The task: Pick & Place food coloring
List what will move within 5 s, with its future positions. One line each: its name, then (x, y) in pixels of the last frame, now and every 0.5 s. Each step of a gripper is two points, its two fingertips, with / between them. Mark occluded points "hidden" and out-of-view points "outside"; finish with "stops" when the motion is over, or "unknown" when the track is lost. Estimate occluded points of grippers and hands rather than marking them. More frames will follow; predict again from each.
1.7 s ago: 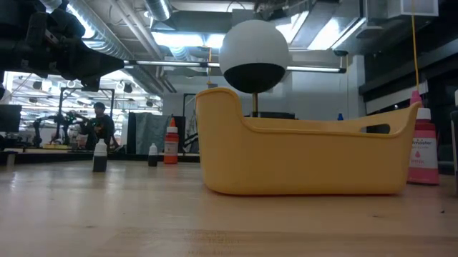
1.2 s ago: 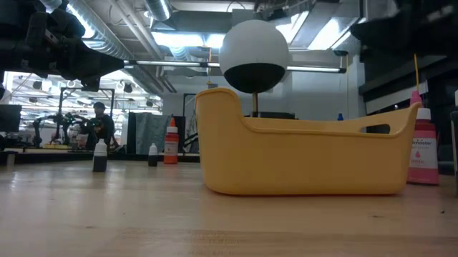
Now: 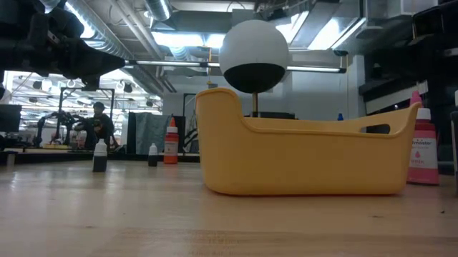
small dark bottle with white cap: (100, 156) (100, 156) (100, 156) (100, 156) (100, 156) (100, 156) (100, 156) (100, 156) (111, 144) (151, 100) (203, 71)
robot's left gripper: (125, 63)/(124, 63) (125, 63)/(125, 62) (128, 72)/(128, 72) (135, 82)/(135, 82) (123, 120)/(121, 114) (104, 133)/(99, 128) (103, 154)/(96, 153) (108, 154)/(102, 152) (107, 152)/(106, 151) (160, 80)/(159, 78) (209, 69)/(207, 66)
robot's right gripper: (370, 53)/(369, 53) (356, 70)/(356, 70) (356, 74)/(356, 74) stops

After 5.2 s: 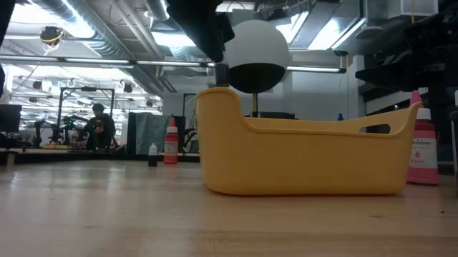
yellow plastic basket: (303, 151) (303, 151) (303, 151) (303, 151) (295, 151) (290, 151) stops
robot's left gripper: (222, 65)/(220, 62) (227, 90)/(224, 88) (238, 112)/(235, 110) (240, 137)/(236, 136) (242, 149)/(238, 149) (239, 152)/(233, 152) (236, 139)/(229, 139) (194, 86)/(188, 85) (150, 104)/(148, 105) (156, 127)/(154, 128) (156, 147)/(153, 150)

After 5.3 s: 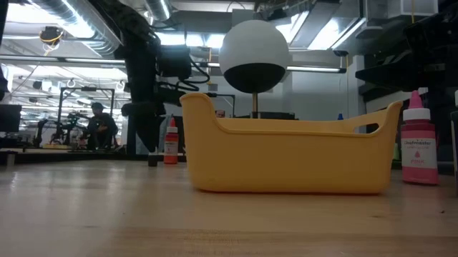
small dark bottle with white cap: (152, 156) (152, 156) (157, 145) (180, 93) (209, 56) (227, 67) hidden hidden hidden hidden hidden
robot's left gripper: (157, 149)/(154, 152) (156, 151)/(154, 151) (156, 148)/(156, 149) (182, 81)/(181, 80) (210, 53)/(208, 50) (233, 59)/(230, 55) (250, 83)/(247, 80) (248, 121)/(245, 120) (240, 145)/(237, 145) (242, 145)/(237, 144) (240, 142)/(235, 141)

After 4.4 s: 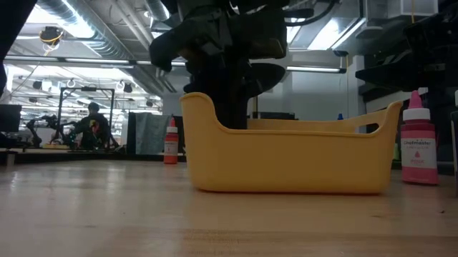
robot's left gripper: (242, 145)/(237, 145) (242, 145)/(237, 144) (237, 115)/(231, 114) (223, 76)/(222, 76) (217, 108)/(219, 107) (215, 117)/(221, 116) (211, 121)/(220, 119) (215, 140)/(224, 139) (217, 149)/(226, 149) (219, 149)/(228, 149) (219, 154)/(228, 154)

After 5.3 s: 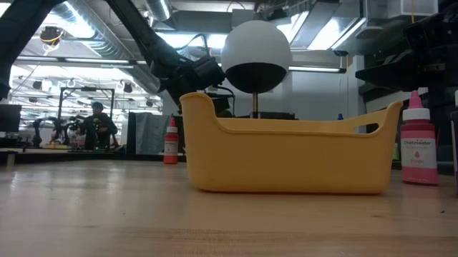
small dark bottle with white cap: hidden hidden hidden (230, 75) (252, 41) (285, 63) (321, 100) (330, 131) hidden hidden hidden
robot's left gripper: (220, 154)/(227, 154) (223, 153)/(226, 153) (215, 123)/(218, 122) (226, 65)/(227, 62) (244, 35)/(246, 30) (308, 60)/(309, 56) (326, 93)/(327, 90) (331, 123)/(332, 122) (333, 128)/(334, 128) (331, 131)/(332, 131) (331, 154)/(332, 154)

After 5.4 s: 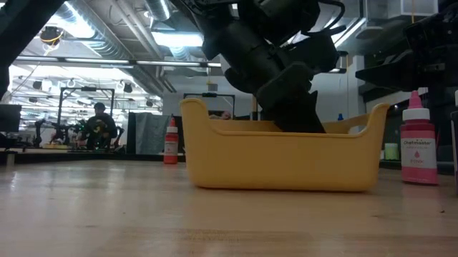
robot's left gripper: (328, 154)/(329, 155) (321, 152)/(322, 153) (322, 147)/(324, 148) (309, 110)/(310, 111) (301, 76)/(302, 75) (315, 81)/(317, 80) (320, 116)/(322, 116) (338, 111)/(342, 111) (332, 121)/(338, 122) (328, 128)/(333, 129) (326, 148)/(330, 150)

